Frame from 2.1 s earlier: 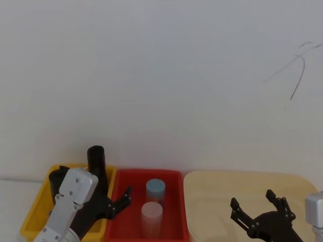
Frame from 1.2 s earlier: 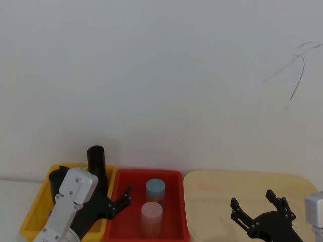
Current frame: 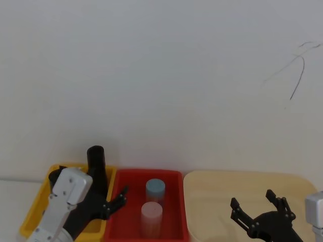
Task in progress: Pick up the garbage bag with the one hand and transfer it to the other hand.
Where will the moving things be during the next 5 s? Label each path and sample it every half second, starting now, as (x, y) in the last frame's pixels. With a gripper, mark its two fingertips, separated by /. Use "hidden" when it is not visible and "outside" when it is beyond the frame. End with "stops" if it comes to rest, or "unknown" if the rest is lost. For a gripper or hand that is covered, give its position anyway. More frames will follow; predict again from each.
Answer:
black garbage bag roll: (64, 199) (64, 199) (64, 199) (64, 199) (64, 199) (64, 199) (67, 196) (71, 192) (79, 176) (95, 148) (124, 150)
robot's left gripper: (94, 170)/(125, 188) (66, 181)/(96, 201) (45, 186)/(74, 203) (33, 182)/(63, 197) (35, 177)/(64, 190) (50, 175)/(78, 188) (59, 177)/(82, 188) (66, 179)/(80, 185) (79, 157)/(91, 164) (95, 121)/(106, 130) (127, 127)/(138, 136)

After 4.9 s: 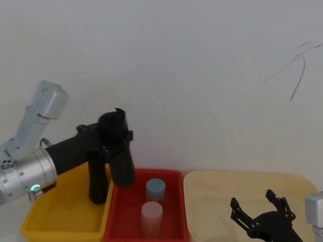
black garbage bag roll: (118, 148) (151, 159) (165, 162) (172, 164) (174, 164) (175, 164) (175, 164) (175, 164) (175, 164) (176, 164) (179, 162)
robot's left gripper: (120, 125)/(131, 134) (155, 135)/(166, 144) (171, 139)/(182, 148) (177, 140)/(187, 149) (178, 140)/(189, 149) (179, 140)/(189, 149) (179, 140)/(189, 149) (179, 140)/(189, 149) (179, 140)/(189, 149) (179, 140)/(189, 149) (175, 137)/(194, 153)
robot's right gripper: (232, 200)/(266, 191) (232, 200)/(266, 191) (223, 200)/(255, 188) (199, 201)/(229, 185) (177, 201)/(204, 180) (176, 196)/(203, 177) (172, 191)/(198, 173) (163, 185)/(189, 167) (158, 181)/(181, 165) (160, 177)/(174, 168) (164, 175)/(177, 166)

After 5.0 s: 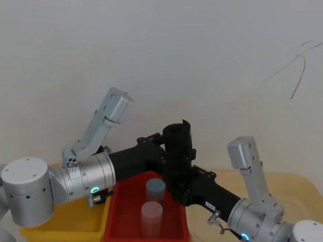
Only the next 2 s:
black garbage bag roll: (179, 162) (198, 157) (225, 163) (227, 214) (215, 211)
robot's left gripper: (175, 137)/(194, 153) (166, 136)/(189, 155) (144, 131)/(167, 148) (119, 128)/(144, 142) (112, 129)/(138, 143)
robot's right gripper: (164, 175)/(177, 166) (180, 167)/(195, 160) (209, 172)/(224, 168) (221, 185)/(240, 181) (220, 190)/(248, 184)

